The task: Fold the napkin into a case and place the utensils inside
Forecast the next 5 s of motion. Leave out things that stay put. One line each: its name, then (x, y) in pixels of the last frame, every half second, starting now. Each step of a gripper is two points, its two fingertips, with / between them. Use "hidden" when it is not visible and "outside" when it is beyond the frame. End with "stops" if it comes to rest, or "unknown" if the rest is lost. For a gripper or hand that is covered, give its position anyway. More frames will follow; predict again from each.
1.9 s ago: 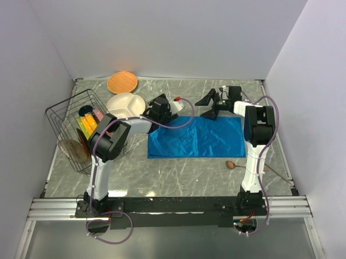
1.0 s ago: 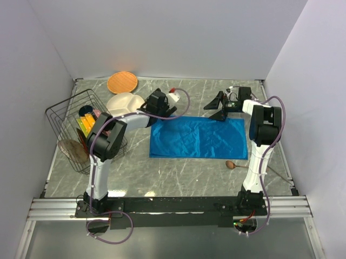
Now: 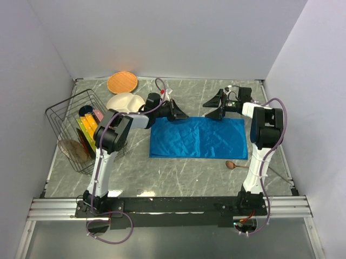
robot's left gripper: (188, 117)/(188, 117) (183, 122)/(183, 122) (180, 123)/(180, 123) (178, 123)/(178, 123) (177, 123)/(177, 123) (180, 106)/(186, 101) (191, 113)/(195, 105) (185, 112)/(188, 103) (177, 113)/(180, 104) (170, 113)/(173, 105) (170, 113)/(173, 105)
robot's right gripper: (203, 106)/(205, 115) (206, 111)/(208, 120) (216, 113)/(218, 122) (224, 113)/(226, 123) (227, 112)/(229, 122) (220, 109)/(225, 115) (219, 113)/(227, 120) (219, 115)/(228, 123) (219, 115)/(228, 123) (219, 115)/(228, 123) (218, 112)/(225, 120)

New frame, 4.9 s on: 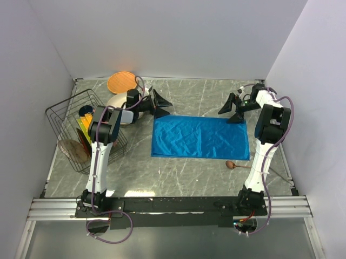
robot's left gripper: (169, 113)/(172, 105) (173, 117)/(176, 109) (171, 118)/(175, 110) (170, 118)/(175, 110) (170, 118)/(174, 110) (170, 118)/(174, 110) (170, 118)/(174, 110) (170, 118)/(174, 110) (170, 118)/(174, 110) (182, 111)/(186, 105) (192, 116)/(196, 108)
robot's right gripper: (218, 114)/(226, 122) (202, 95)/(204, 104) (180, 95)/(179, 106) (178, 105)/(179, 114) (177, 111)/(179, 120) (186, 111)/(188, 120) (203, 113)/(206, 121) (215, 115)/(218, 124) (225, 114)/(228, 123) stops

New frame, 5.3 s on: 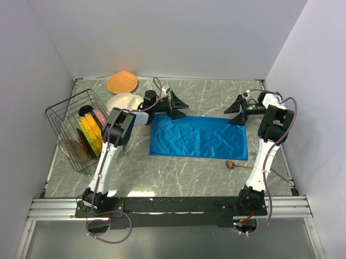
robot's left gripper: (185, 115)/(188, 107) (171, 113)/(173, 105) (168, 112)/(172, 105) (162, 93)/(171, 92) (153, 112)/(165, 112) (147, 131)/(159, 130) (150, 135)/(157, 134) (150, 135)/(156, 134) (154, 130)/(154, 130) (159, 122)/(159, 122) (179, 126)/(179, 126)
robot's right gripper: (224, 114)/(228, 123) (223, 114)/(228, 123) (222, 113)/(227, 122) (227, 110)/(237, 115) (239, 127)/(249, 131) (239, 134)/(249, 137) stops

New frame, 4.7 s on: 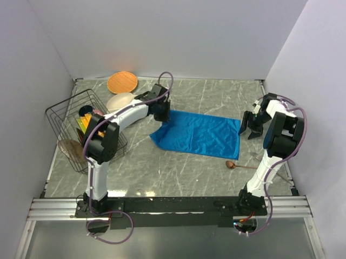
blue napkin: (198, 133) (204, 134) (210, 135) (210, 135) (210, 135) (210, 135) (210, 135) (210, 135) (211, 135) (214, 136) (216, 136)
robot's left gripper: (169, 121)/(169, 121) (188, 128)/(188, 128) (210, 132)/(210, 132) (205, 129)/(214, 127) (177, 114)/(187, 112) (174, 118)/(183, 116) (170, 120)/(180, 118) (168, 121)/(177, 118) stops
robot's right gripper: (239, 134)/(248, 138) (237, 134)/(246, 138) (235, 129)/(240, 133) (231, 127)/(236, 133) (220, 130)/(224, 133) (219, 134)/(222, 136) (218, 135)/(219, 136) (218, 135)/(218, 135) (224, 136)/(224, 136) (234, 138)/(234, 138) (238, 137)/(238, 137)

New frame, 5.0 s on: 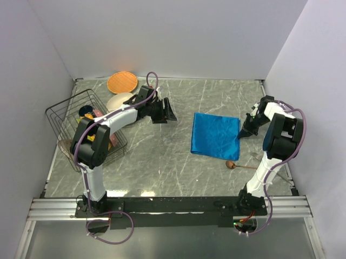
blue napkin: (216, 136) (217, 137) (217, 137) (217, 137) (216, 136) (195, 133) (192, 132) stops
robot's left gripper: (167, 122)/(176, 119) (167, 122)/(176, 120) (167, 123)/(176, 120) (167, 123)/(176, 121) (167, 122)/(176, 120) (164, 117)/(171, 114) (186, 133)/(189, 130) (179, 136)/(182, 131) (185, 135)/(188, 130) (181, 148)/(184, 142) (180, 136)/(184, 132)
robot's right gripper: (238, 137)/(238, 137) (240, 138)/(240, 138) (238, 136)/(243, 138) (238, 134)/(244, 137) (238, 138)/(238, 138) (216, 132)/(216, 132) stops

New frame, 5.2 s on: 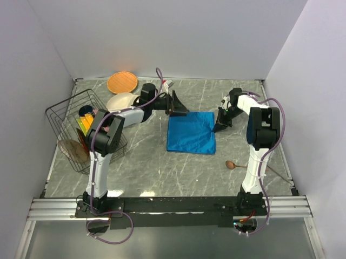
robot's left gripper: (186, 115)/(189, 112) (180, 120)/(184, 115) (181, 112)/(185, 107) (184, 112)/(187, 106) (182, 111)/(185, 105) (186, 109)/(187, 108) (185, 115)/(187, 113) (181, 117)/(182, 115) (183, 125)/(185, 123) (184, 150)/(186, 148) (178, 142)/(182, 141)
robot's right gripper: (214, 132)/(214, 132) (214, 132)/(214, 132) (214, 132)/(214, 132) (215, 132)/(215, 132) (210, 125)/(220, 129) (206, 105)/(209, 107) (195, 112)/(196, 114) (203, 114)/(203, 115) (202, 113)/(203, 114) (198, 137)/(198, 138) (199, 135)/(201, 137)

